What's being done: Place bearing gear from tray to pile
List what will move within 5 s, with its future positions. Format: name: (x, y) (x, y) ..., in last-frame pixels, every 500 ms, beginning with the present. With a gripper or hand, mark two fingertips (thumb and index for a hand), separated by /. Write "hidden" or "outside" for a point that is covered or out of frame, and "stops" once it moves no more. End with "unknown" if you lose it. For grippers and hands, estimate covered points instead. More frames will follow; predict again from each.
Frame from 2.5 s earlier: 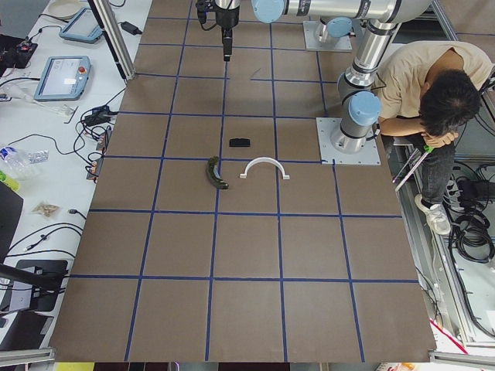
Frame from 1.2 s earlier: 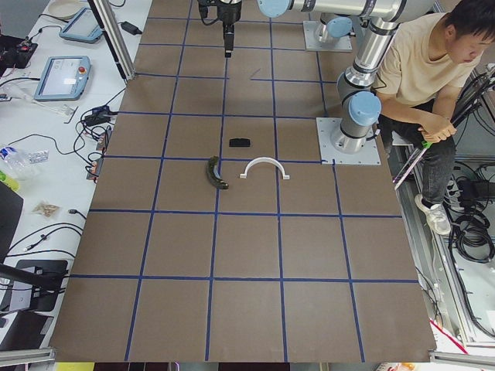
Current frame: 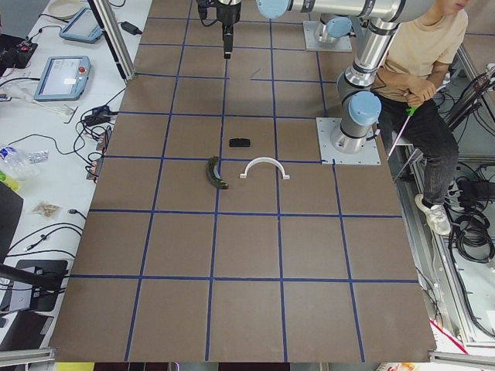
reacher stick with green handle: (401, 131) (401, 131) (401, 130) (401, 128) (402, 126) (402, 123) (403, 124) (405, 128) (406, 133) (420, 122) (433, 112)
hand on the left: (431, 86)/(431, 95) (430, 85)/(430, 94) (429, 83)/(429, 93) (429, 82)/(429, 92) (425, 84)/(424, 96) (419, 86)/(417, 101) (416, 87)/(412, 103) (416, 86)/(411, 102) (416, 85)/(410, 101) (409, 86)/(406, 100) (402, 86)/(401, 99)
hand on the right: (408, 96)/(411, 106) (407, 95)/(410, 105) (407, 93)/(410, 103) (407, 93)/(410, 102) (407, 91)/(410, 101) (407, 89)/(409, 98) (409, 84)/(410, 94) (412, 77)/(412, 87) (415, 71)/(414, 80) (410, 74)/(410, 83) (406, 77)/(407, 86)

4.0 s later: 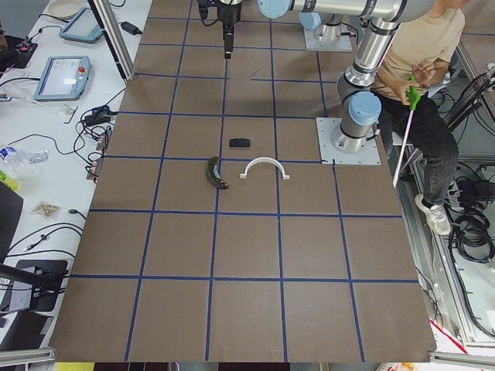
reacher stick with green handle: (406, 133) (419, 123) (433, 112) (451, 103) (482, 101) (485, 103) (489, 106) (487, 109) (485, 110) (487, 110) (490, 110)
hand on the left: (416, 85)/(410, 101) (409, 86)/(406, 100) (402, 86)/(401, 99) (419, 87)/(420, 98) (493, 89)/(492, 100) (493, 97)/(492, 107) (493, 105)/(491, 114) (486, 108)/(485, 116) (480, 108)/(479, 117) (485, 107)/(484, 117) (490, 107)/(489, 117)
hand on the right: (415, 71)/(414, 80) (411, 74)/(410, 83) (406, 77)/(407, 86) (403, 74)/(405, 83) (404, 59)/(405, 67) outside outside outside outside outside outside
robot's left gripper: (228, 59)/(226, 43) (227, 59)/(226, 43) (227, 61)/(225, 45) (226, 61)/(225, 45) (227, 61)/(225, 45) (229, 61)/(227, 45) (233, 57)/(231, 41) (235, 57)/(233, 41) (236, 60)/(234, 44) (235, 63)/(233, 47) (234, 68)/(235, 52)
robot's right gripper: outside outside outside outside outside outside (243, 3)/(241, 1) (249, 27)/(247, 24) (251, 54)/(250, 52) (248, 83)/(247, 80) (246, 88)/(245, 83)

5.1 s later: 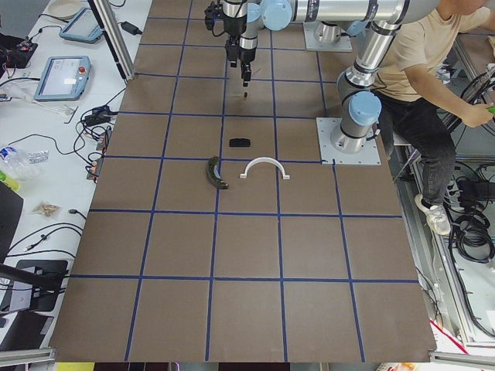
small black bearing gear: (245, 95) (245, 95) (245, 95) (245, 95) (245, 95) (245, 95) (245, 95) (244, 96) (242, 110) (240, 126) (244, 138)
robot's left gripper: (234, 68)/(236, 52) (234, 71)/(240, 56) (237, 82)/(246, 70) (237, 94)/(248, 82) (237, 99)/(247, 88) (240, 101)/(251, 91) (242, 103)/(249, 95) (242, 101)/(245, 98) (236, 104)/(240, 102) (240, 129)/(243, 126) (247, 147)/(247, 143)
robot's right gripper: (245, 86)/(244, 80) (242, 57)/(238, 47) (246, 11)/(240, 3) outside outside outside outside stops

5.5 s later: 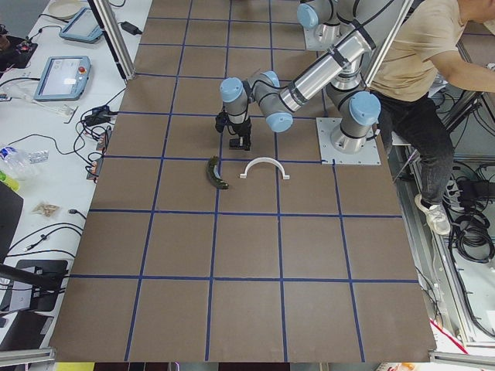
robot's left gripper: (248, 150)/(249, 146) (251, 151)/(252, 147) (254, 153)/(255, 148) (251, 156)/(255, 140) (246, 147)/(250, 131) (238, 120)/(241, 103) (239, 79)/(242, 64) (244, 61)/(246, 47) (244, 60)/(247, 45) (244, 61)/(247, 46) (239, 63)/(243, 50)
robot's right gripper: outside outside outside outside outside (229, 16)/(229, 13) (229, 47)/(230, 45) (236, 70)/(237, 68) (240, 77)/(242, 72) (230, 58)/(233, 49) (232, 24)/(234, 15)

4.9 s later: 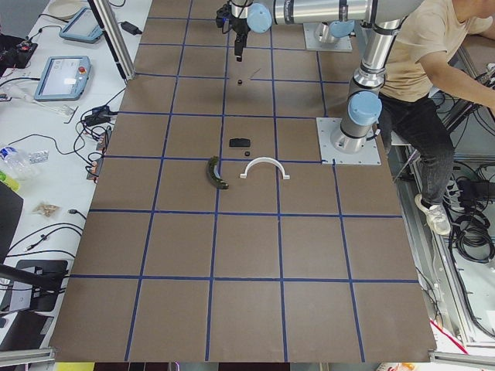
small black bearing gear: (240, 82) (240, 82) (240, 82) (240, 82) (240, 82) (240, 82) (241, 78) (240, 84) (234, 111) (230, 135) (233, 144)
robot's left gripper: (240, 62)/(244, 49) (239, 75)/(243, 63) (240, 82)/(244, 70) (239, 85)/(244, 74) (240, 85)/(243, 77) (241, 84)/(243, 81) (240, 79)/(241, 76) (244, 77)/(245, 73) (231, 107)/(232, 104) (232, 141)/(232, 137) (233, 149)/(233, 145)
robot's right gripper: (231, 27)/(233, 18) outside outside outside stops

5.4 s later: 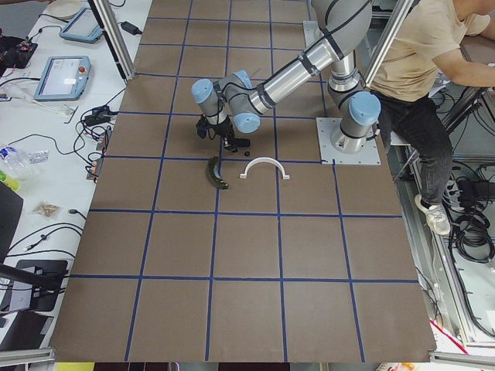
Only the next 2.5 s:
robot's left gripper: (236, 153)/(236, 149) (238, 155)/(238, 151) (231, 153)/(232, 138) (216, 101)/(219, 86) (222, 62)/(226, 48) (232, 54)/(236, 40)

